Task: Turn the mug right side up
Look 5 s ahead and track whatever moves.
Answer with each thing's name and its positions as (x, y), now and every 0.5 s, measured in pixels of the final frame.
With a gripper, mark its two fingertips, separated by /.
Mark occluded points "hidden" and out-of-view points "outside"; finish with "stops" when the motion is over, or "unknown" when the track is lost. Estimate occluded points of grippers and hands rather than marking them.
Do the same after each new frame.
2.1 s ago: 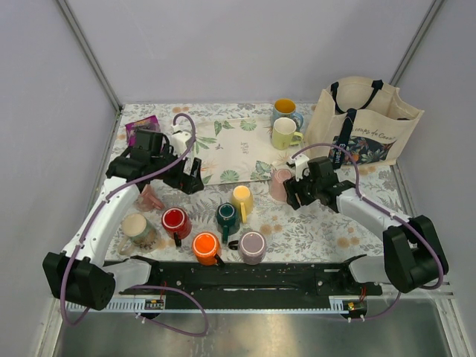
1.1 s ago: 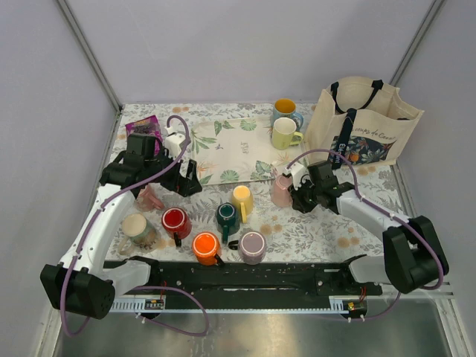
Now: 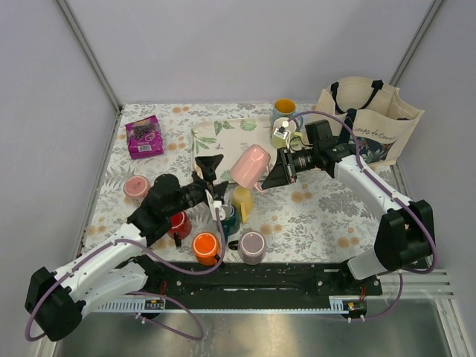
light pink mug: (251, 167) (251, 163) (253, 162) (248, 172) (242, 181) (237, 191) (242, 182) (245, 175) (247, 180) (246, 184) (247, 186)
robot's left gripper: (224, 157)/(229, 181) (233, 162)/(234, 165) (234, 157)/(237, 165) (240, 156)/(240, 156) (227, 166)/(227, 167) (228, 181)/(228, 181) (238, 166)/(238, 167) (239, 164)/(240, 165) (242, 172)/(242, 173) stops
robot's right gripper: (262, 186)/(262, 185) (261, 183)/(261, 182) (260, 185)/(261, 184) (260, 182)/(260, 183) (272, 167)/(278, 154) (267, 199)/(268, 180) (266, 192)/(266, 179) (270, 192)/(270, 173) (266, 180)/(267, 161) (264, 186)/(262, 167) (267, 190)/(265, 177)

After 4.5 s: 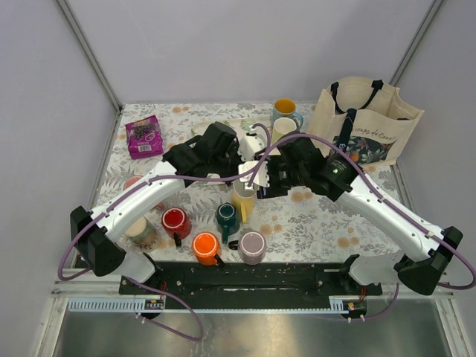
light pink mug: (246, 184) (247, 187) (257, 180) (275, 158) (276, 156) (282, 154) (288, 153) stops
robot's left gripper: (243, 174)/(243, 175) (242, 175)/(242, 176) (220, 158)/(235, 172) (191, 151)/(208, 165) (189, 153)/(205, 169) (189, 155)/(205, 171) (191, 156)/(207, 172) (193, 157)/(209, 172) (197, 160)/(214, 175) (203, 165)/(219, 179) (199, 185)/(212, 202)
robot's right gripper: (264, 187)/(263, 168) (267, 188)/(265, 178) (283, 198)/(283, 194) (289, 159)/(289, 155) (291, 158)/(291, 154) (296, 158)/(296, 155) (302, 158)/(302, 151) (304, 162)/(305, 151) (303, 155)/(312, 135) (282, 186)/(289, 163) (278, 225)/(275, 200)

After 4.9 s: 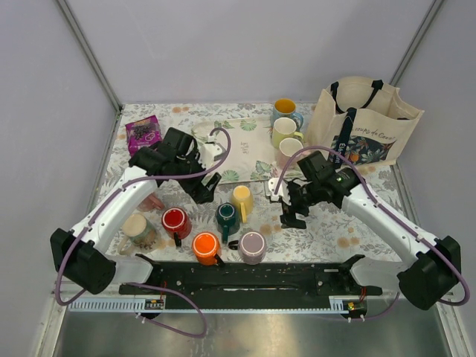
yellow mug: (242, 201) (242, 201) (245, 197) (252, 189) (253, 188) (254, 190) (258, 194) (252, 186) (246, 177) (242, 170) (242, 165)
robot's left gripper: (200, 183)/(213, 200) (190, 185)/(205, 200) (188, 182)/(205, 196) (187, 181)/(204, 196) (188, 181)/(204, 196) (186, 181)/(203, 195) (187, 181)/(203, 195) (192, 162)/(207, 184) (205, 158)/(214, 183) (220, 162)/(225, 173) (220, 163)/(224, 171)
robot's right gripper: (281, 227)/(278, 202) (245, 214)/(253, 194) (241, 204)/(255, 188) (266, 200)/(279, 183) (267, 200)/(271, 182) (266, 196)/(268, 185) (270, 195)/(270, 192) (265, 171)/(265, 168) (258, 176)/(257, 174) (257, 177)/(257, 176) (254, 175)/(254, 174)

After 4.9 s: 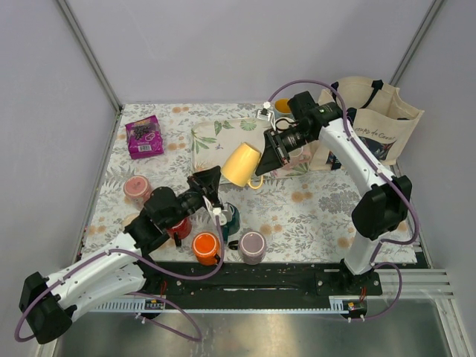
yellow mug: (242, 165) (239, 164) (235, 180) (234, 187) (241, 186) (241, 179) (241, 170) (245, 130) (244, 119) (245, 116) (252, 117)
robot's left gripper: (220, 167)/(222, 170) (224, 159)/(224, 159) (223, 172)/(223, 173) (227, 176)/(228, 177) (234, 178)/(235, 179) (234, 171)/(235, 172) (186, 133)/(204, 144) (179, 145)/(196, 157) (173, 146)/(191, 158) (171, 149)/(189, 160) (170, 150)/(189, 161)
robot's right gripper: (255, 174)/(255, 173) (249, 176)/(249, 176) (259, 175)/(267, 157) (264, 191)/(267, 170) (261, 195)/(261, 178) (258, 182)/(258, 179) (256, 176)/(257, 173) (255, 135)/(257, 133) (251, 127)/(254, 125) (251, 122)/(253, 120) (258, 123)/(260, 122)

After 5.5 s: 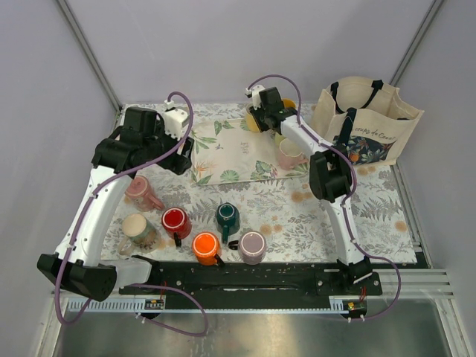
mauve mug with black handle: (251, 247) (251, 247) (251, 247) (251, 247) (251, 247) (251, 247) (254, 240) (267, 210) (265, 191) stops
robot's left gripper: (173, 153)/(191, 164) (174, 153)/(192, 163) (175, 154)/(193, 164) (179, 167)/(196, 180) (221, 190)/(226, 211) (258, 220)/(249, 246) (265, 230)/(255, 253) (271, 191)/(283, 211) (245, 157)/(264, 165) (208, 140)/(230, 151) (198, 147)/(220, 161)
robot's right gripper: (260, 126)/(265, 123) (261, 124)/(267, 120) (264, 121)/(271, 116) (265, 129)/(277, 121) (294, 202)/(310, 188) (312, 175)/(334, 167) (316, 175)/(339, 168) (315, 177)/(338, 171) (306, 183)/(325, 178) (270, 185)/(287, 179) (256, 177)/(275, 171)

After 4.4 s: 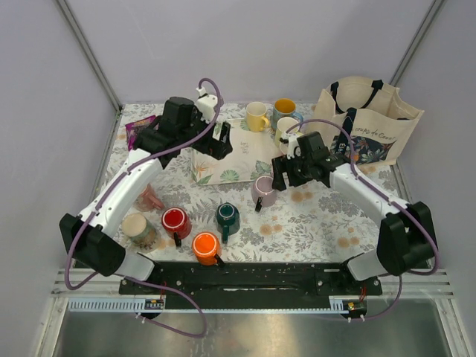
mauve mug with black handle: (265, 191) (265, 191) (267, 193) (274, 193) (276, 190) (273, 189) (266, 178) (255, 159) (244, 140) (246, 134) (232, 158)
robot's left gripper: (210, 137)/(231, 148) (199, 147)/(220, 160) (198, 148)/(219, 162) (199, 153)/(220, 166) (200, 154)/(221, 167) (202, 152)/(223, 165) (202, 155)/(221, 166) (224, 139)/(235, 167) (224, 122)/(233, 142) (231, 128)/(232, 129) (223, 143)/(224, 145)
robot's right gripper: (273, 187)/(290, 180) (258, 176)/(276, 171) (259, 196)/(276, 179) (279, 206)/(293, 185) (281, 205)/(293, 191) (281, 204)/(290, 195) (286, 203)/(287, 201) (265, 167)/(266, 165) (252, 160)/(252, 159) (253, 158)/(254, 158) (263, 164)/(271, 154)

